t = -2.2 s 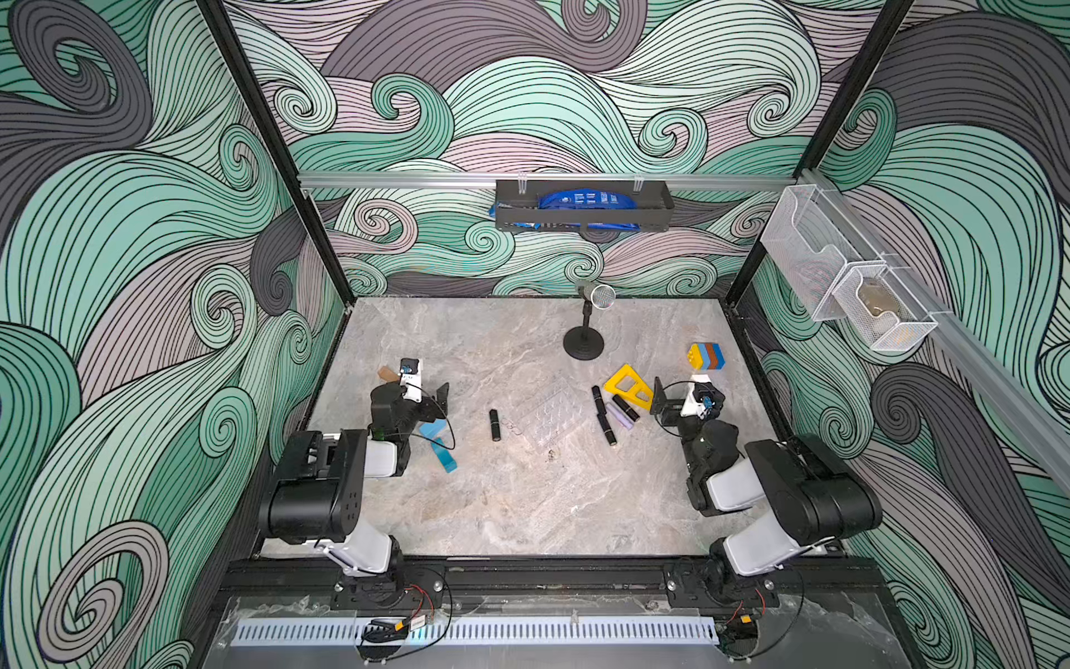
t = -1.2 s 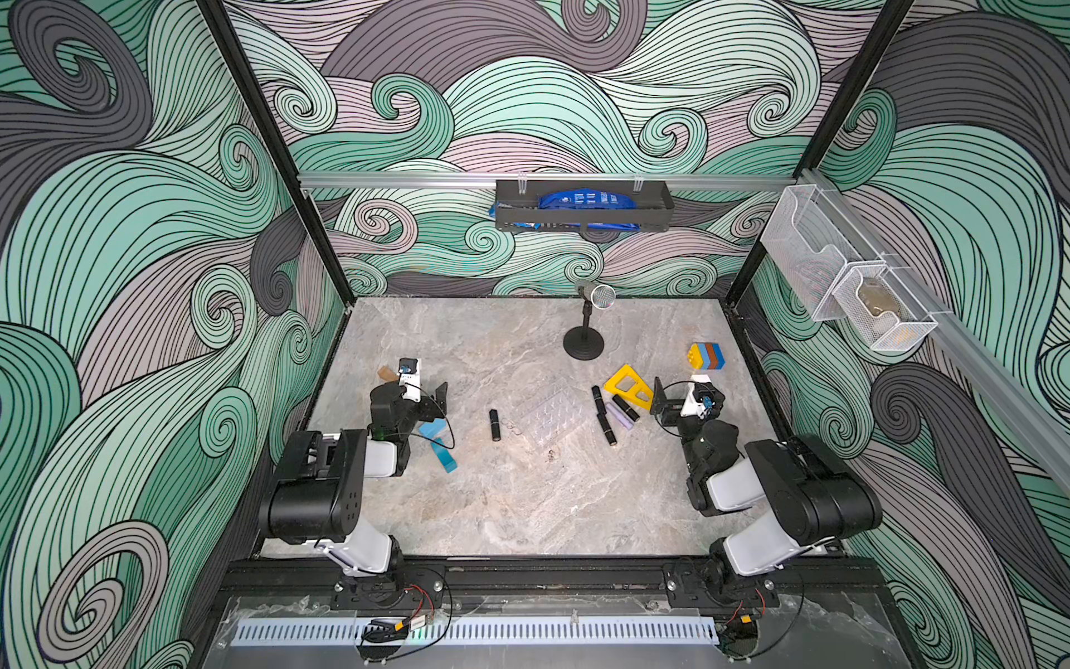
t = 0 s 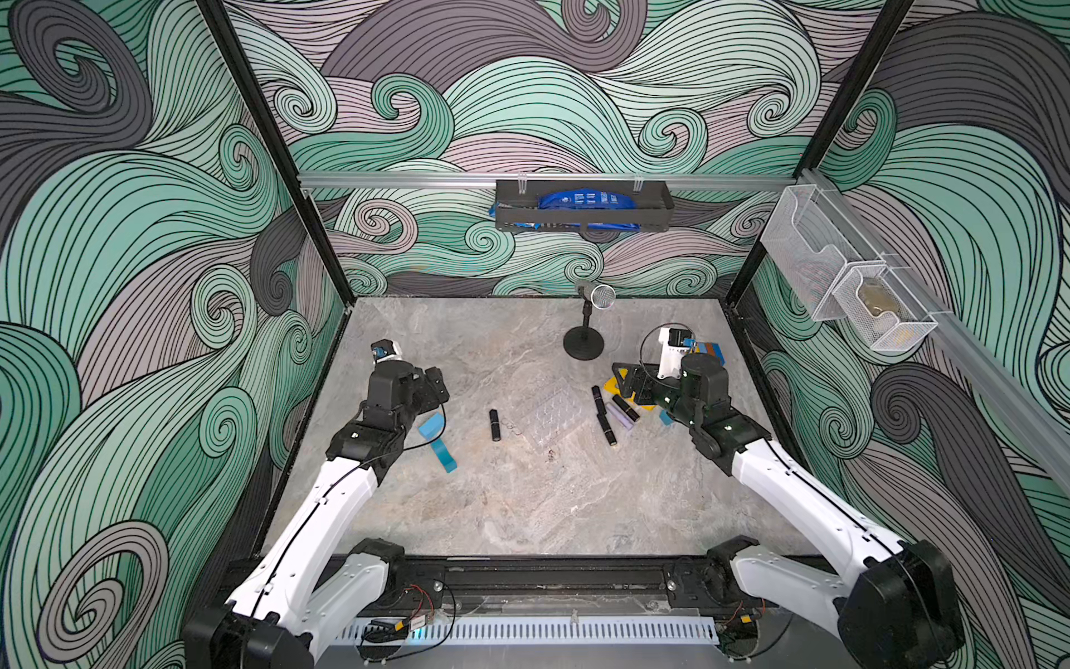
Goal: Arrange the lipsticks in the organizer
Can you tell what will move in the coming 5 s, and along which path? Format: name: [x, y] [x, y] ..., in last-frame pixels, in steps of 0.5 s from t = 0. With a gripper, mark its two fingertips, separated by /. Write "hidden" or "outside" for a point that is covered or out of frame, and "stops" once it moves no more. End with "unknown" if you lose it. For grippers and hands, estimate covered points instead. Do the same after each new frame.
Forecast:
lilac lipstick: [620, 415] [620, 415] hidden hidden hidden hidden hidden hidden [595, 404] [574, 426] [555, 436]
robot's left gripper: [401, 387]/[438, 373] [430, 396]/[466, 391] [469, 408]/[496, 408] [475, 409]/[501, 409] [476, 409]/[502, 410] [476, 409]/[502, 410] [476, 411]/[502, 412] [473, 409]/[500, 410] [493, 428]/[513, 433] [521, 411]/[540, 416] [527, 422]/[542, 425]
robot's right gripper: [614, 366]/[642, 367] [627, 403]/[638, 404] [609, 418]/[623, 417] [609, 413]/[623, 412] [609, 417]/[623, 416] [615, 415]/[629, 414] [614, 421]/[627, 420] [616, 412]/[624, 412] [591, 418]/[596, 417] [572, 442]/[575, 435] [553, 447]/[556, 440]

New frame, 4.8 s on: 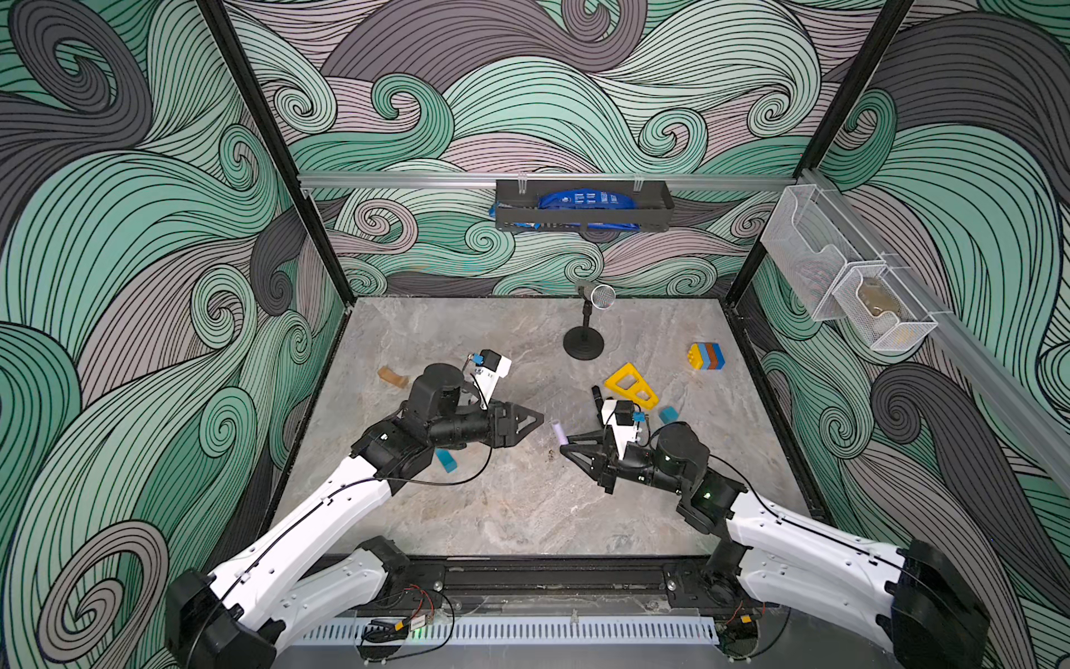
lilac lipstick: [560, 435] [548, 437] [544, 437] [540, 437] [533, 433] hidden hidden hidden hidden hidden hidden
robot's left gripper: [527, 415]/[542, 420] [528, 426]/[542, 428] [537, 430]/[545, 431] [538, 431]/[544, 433] [525, 416]/[532, 418] [521, 391]/[528, 394] [520, 386]/[527, 389] [518, 396]/[525, 399] stops
robot's right gripper: [560, 448]/[563, 441] [547, 449]/[551, 442] [543, 450]/[546, 442] [541, 450]/[544, 442] [554, 430]/[565, 414] [600, 413]/[611, 409] stops

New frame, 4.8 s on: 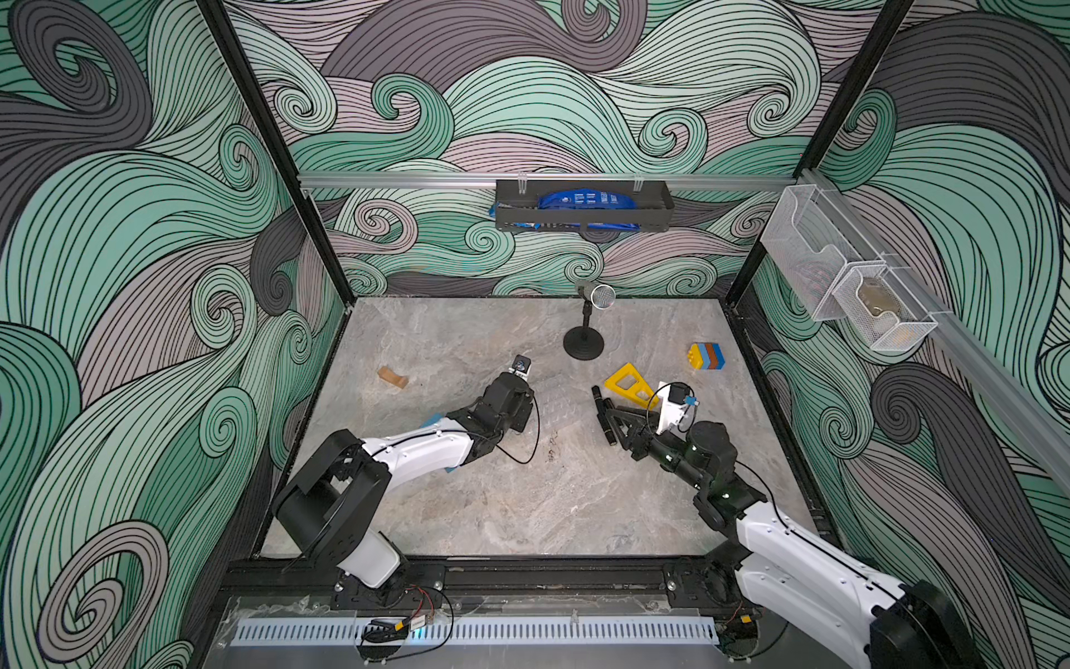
black lipstick: [607, 430] [607, 430] [607, 430] [607, 430] [607, 430] hidden hidden [583, 433] [575, 430] [568, 428] [565, 430]
robot's left gripper: [513, 393]/[520, 396] [507, 398]/[519, 402] [501, 377]/[524, 385] [488, 391]/[510, 398] [497, 410]/[517, 415] [500, 413]/[520, 418] [492, 411]/[513, 416] [490, 419]/[511, 425] [533, 454]/[549, 460] [557, 453]/[568, 459] [568, 450]/[575, 455]
robot's right gripper: [607, 412]/[616, 409] [607, 414]/[616, 411] [610, 407]/[625, 407] [595, 421]/[611, 419] [596, 423]/[610, 420] [594, 432]/[608, 429] [593, 434]/[606, 432] [583, 438]/[591, 436] [577, 425]/[581, 425] [564, 426]/[566, 426] [559, 428]/[561, 428]

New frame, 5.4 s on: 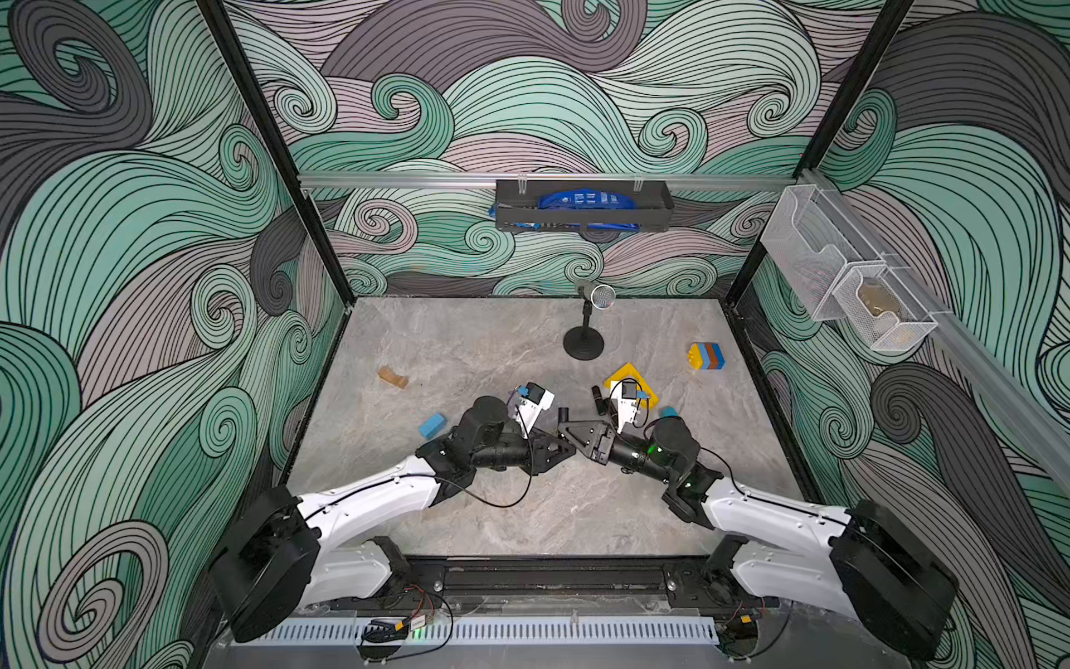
black lipstick: [563, 430] [561, 433] [558, 437] [554, 429] [550, 413] [545, 398] [522, 392] [522, 388] hidden hidden [523, 390]
robot's left gripper: [569, 448]/[574, 450] [563, 452]/[568, 456] [558, 462]/[563, 467] [557, 458]/[561, 464] [555, 457]/[560, 463] [455, 404]/[487, 409] [429, 403]/[460, 403] [433, 404]/[463, 404] [437, 404]/[465, 405] [438, 404]/[466, 404] [461, 408]/[487, 412]
robot's right gripper: [558, 426]/[561, 426] [568, 385]/[578, 385] [556, 414]/[567, 412] [554, 432]/[563, 429] [551, 430]/[555, 429] [546, 386]/[552, 387] [521, 378]/[529, 376] [522, 375]/[530, 373] [525, 381]/[533, 380] [514, 376]/[530, 373] [586, 353]/[601, 354]

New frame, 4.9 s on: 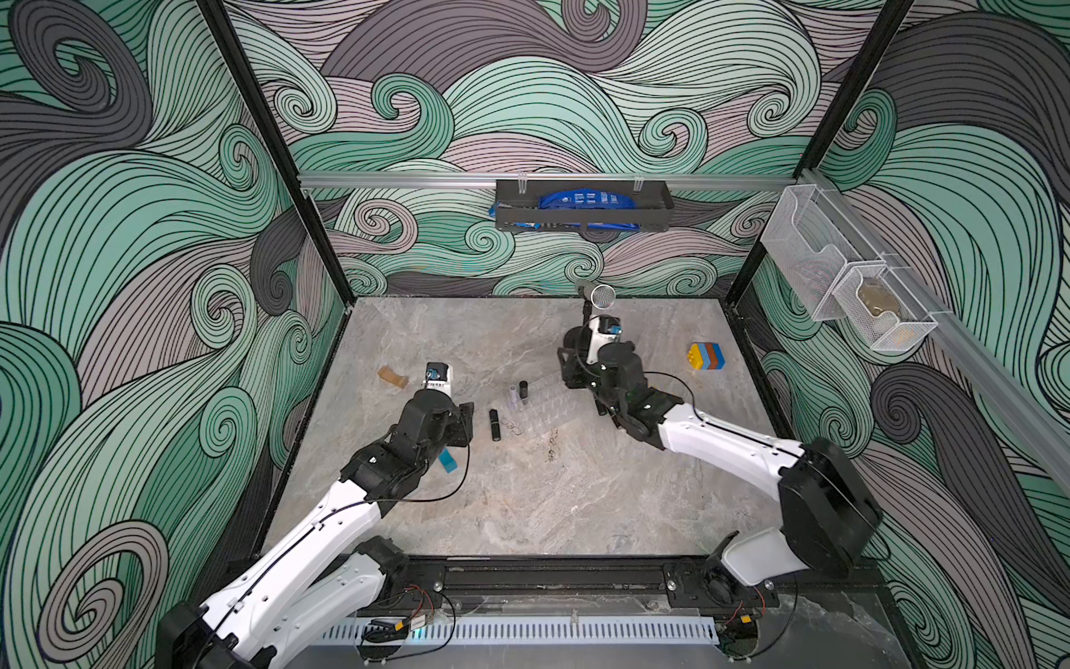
black lipstick: hidden [614, 413] [614, 413] [614, 413] [613, 413] [590, 409] [559, 424] [551, 427] stops
robot's left gripper: [447, 405]/[474, 407] [510, 429]/[535, 438] [513, 428]/[537, 438] [513, 428]/[537, 438] [508, 425]/[533, 434] [514, 440]/[539, 450] [546, 445]/[564, 453] [557, 451]/[565, 455] [552, 445]/[559, 448] [545, 438]/[551, 441] [552, 447]/[558, 452]
robot's right gripper: [559, 351]/[574, 351] [616, 385]/[633, 388] [607, 405]/[621, 406] [609, 410]/[621, 411] [610, 408]/[619, 408] [570, 408]/[578, 407] [550, 422]/[557, 422] [546, 424]/[553, 425] [541, 423]/[550, 424] [556, 388]/[570, 389] [542, 413]/[553, 411]

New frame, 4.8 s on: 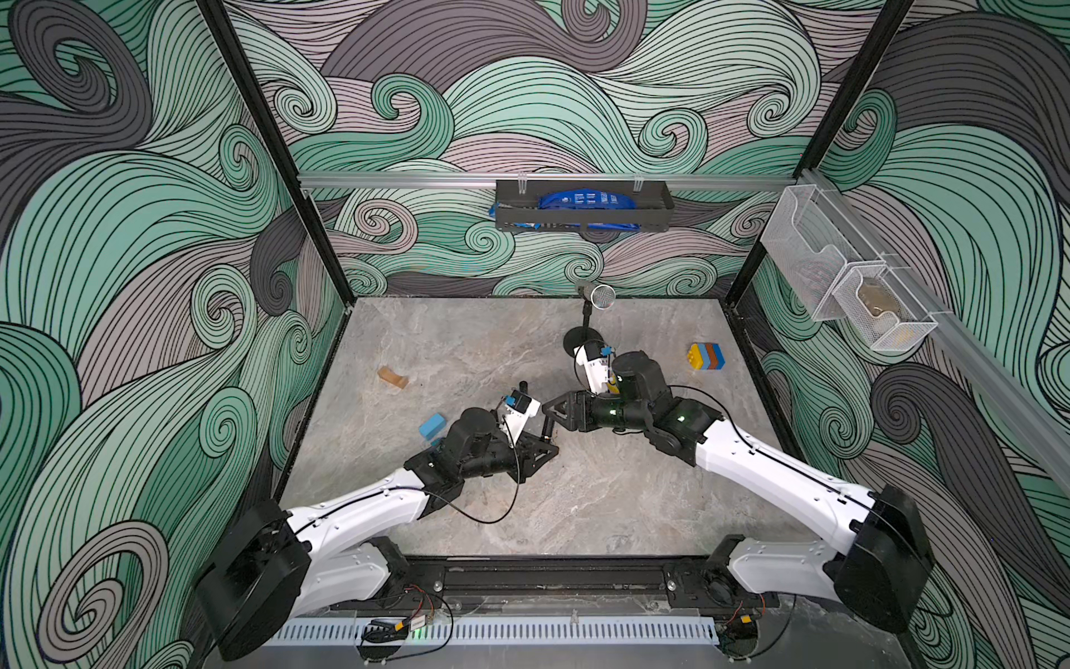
black lipstick: [547, 432] [551, 418] [556, 405] [560, 391] [550, 388] [541, 385] stops
robot's left gripper: [551, 446]/[557, 451] [553, 448]/[558, 452] [550, 446]/[557, 452] [493, 406]/[514, 410] [452, 410]/[473, 408] stops
robot's right gripper: [543, 408]/[555, 406] [541, 416]/[550, 415] [543, 419]/[548, 420] [561, 377]/[566, 379] [551, 370]/[559, 369] [536, 374]/[545, 372] [534, 371]/[542, 370] [534, 373]/[542, 371] [531, 371]/[540, 369] [528, 372]/[542, 370] [569, 336]/[585, 338]

